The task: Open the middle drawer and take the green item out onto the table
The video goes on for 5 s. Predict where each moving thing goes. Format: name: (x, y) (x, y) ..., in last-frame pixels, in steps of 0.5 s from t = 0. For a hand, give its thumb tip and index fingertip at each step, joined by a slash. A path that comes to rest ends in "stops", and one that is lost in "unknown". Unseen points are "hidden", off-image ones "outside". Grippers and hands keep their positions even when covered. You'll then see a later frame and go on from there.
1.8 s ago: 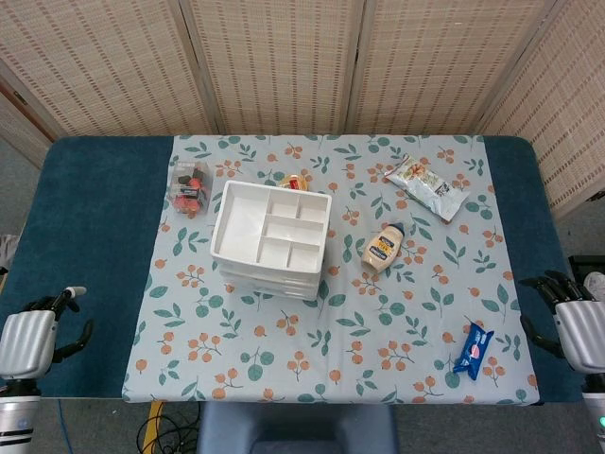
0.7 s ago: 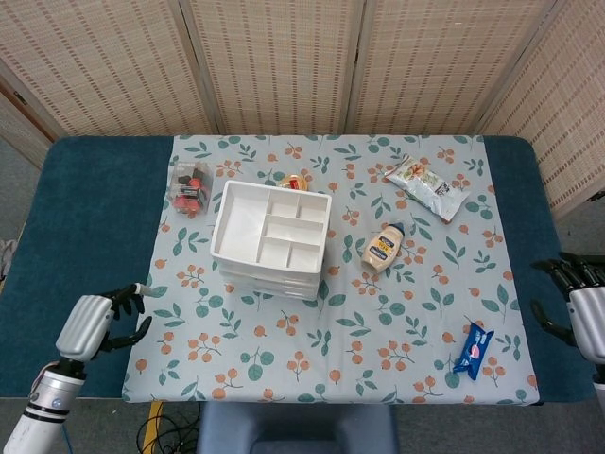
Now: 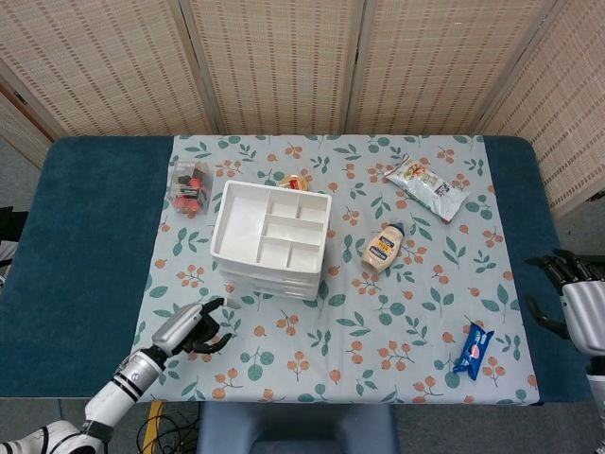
clear plastic middle drawer: (271, 257) (271, 257) (271, 257) (271, 257) (271, 257) (272, 258) (273, 260) (273, 262) (272, 269) stops
left robot hand: (230, 335)/(239, 306) (254, 329)/(253, 303) (266, 323)/(260, 299) (270, 319)/(264, 294) (274, 316)/(267, 291) (277, 314)/(269, 291) (278, 313)/(270, 292) (277, 315)/(270, 294) (273, 324)/(267, 302) (270, 329)/(264, 305) (258, 335)/(255, 307)

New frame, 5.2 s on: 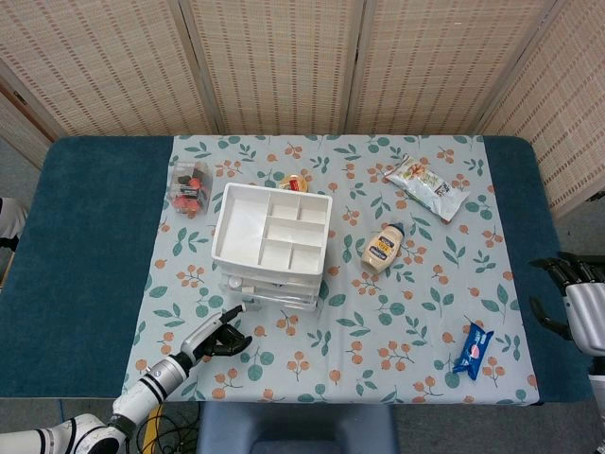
clear plastic middle drawer: (272, 271) (272, 271) (272, 271) (272, 271) (271, 276) (269, 289) (267, 299) (266, 304) stops
small green circuit board: (277, 275) (277, 275) (277, 275) (277, 275) (277, 280) (275, 292) (273, 300) (272, 305) stops
left robot hand: (251, 338)/(250, 308) (230, 334)/(240, 307) (235, 323)/(251, 288) (241, 319)/(253, 289) (240, 315)/(249, 294) (237, 324)/(247, 307) (235, 332)/(244, 316) (232, 338)/(241, 321) (231, 342)/(245, 318) (234, 342)/(253, 309) (242, 333)/(260, 304)
right robot hand: (531, 298)/(528, 263) (536, 300)/(533, 264) (544, 299)/(542, 263) (544, 301)/(542, 264) (542, 301)/(540, 265) (542, 301)/(540, 265) (542, 301)/(540, 265) (542, 301)/(540, 265) (543, 300)/(541, 265) (546, 298)/(544, 263) (550, 297)/(547, 260)

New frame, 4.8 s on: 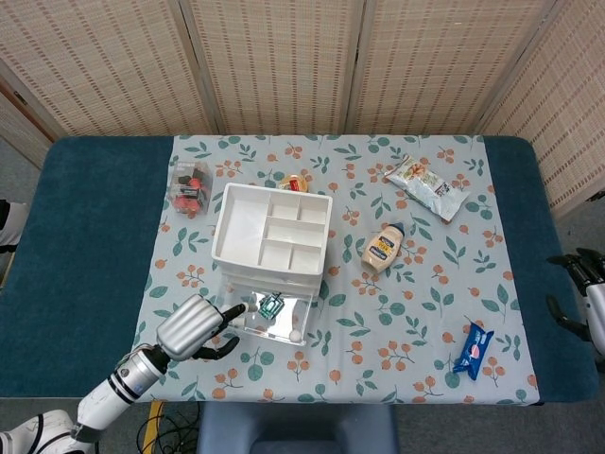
left robot hand: (237, 338)/(255, 307) (248, 325)/(266, 299) (279, 311)/(279, 302) (289, 308)/(285, 306) (292, 309)/(289, 306) (294, 309)/(292, 304) (289, 306)/(288, 302) (288, 306)/(286, 302) (290, 309)/(288, 303) stops

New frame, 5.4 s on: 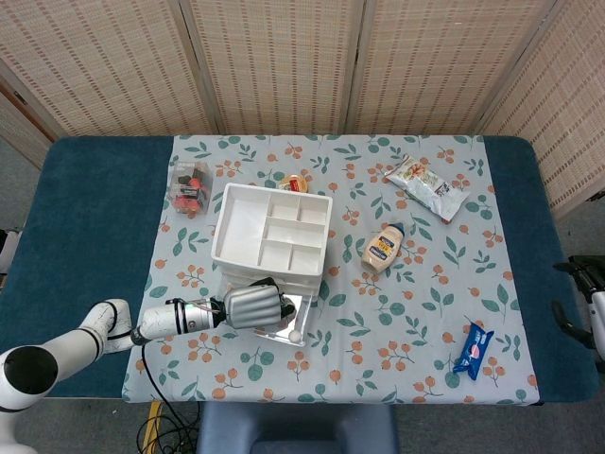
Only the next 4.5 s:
small green circuit board: (276, 305) (273, 304) (260, 304) (229, 323) (228, 352) (228, 356) stops
left robot hand: (293, 308)/(288, 303) (290, 308)/(285, 303) (278, 310)/(273, 303) (246, 329)/(241, 323) (246, 357)/(242, 352) (246, 356)/(242, 351) (245, 355)/(243, 351) (235, 349)/(237, 338) (175, 316)/(177, 283) (109, 305)/(98, 271)
right robot hand: (554, 303)/(553, 267) (554, 302)/(553, 267) (552, 302)/(550, 266) (546, 300)/(545, 264) (547, 300)/(545, 265) (549, 302)/(547, 266) (549, 302)/(547, 266) (547, 303)/(544, 266) (537, 303)/(533, 268) (526, 305)/(520, 270)

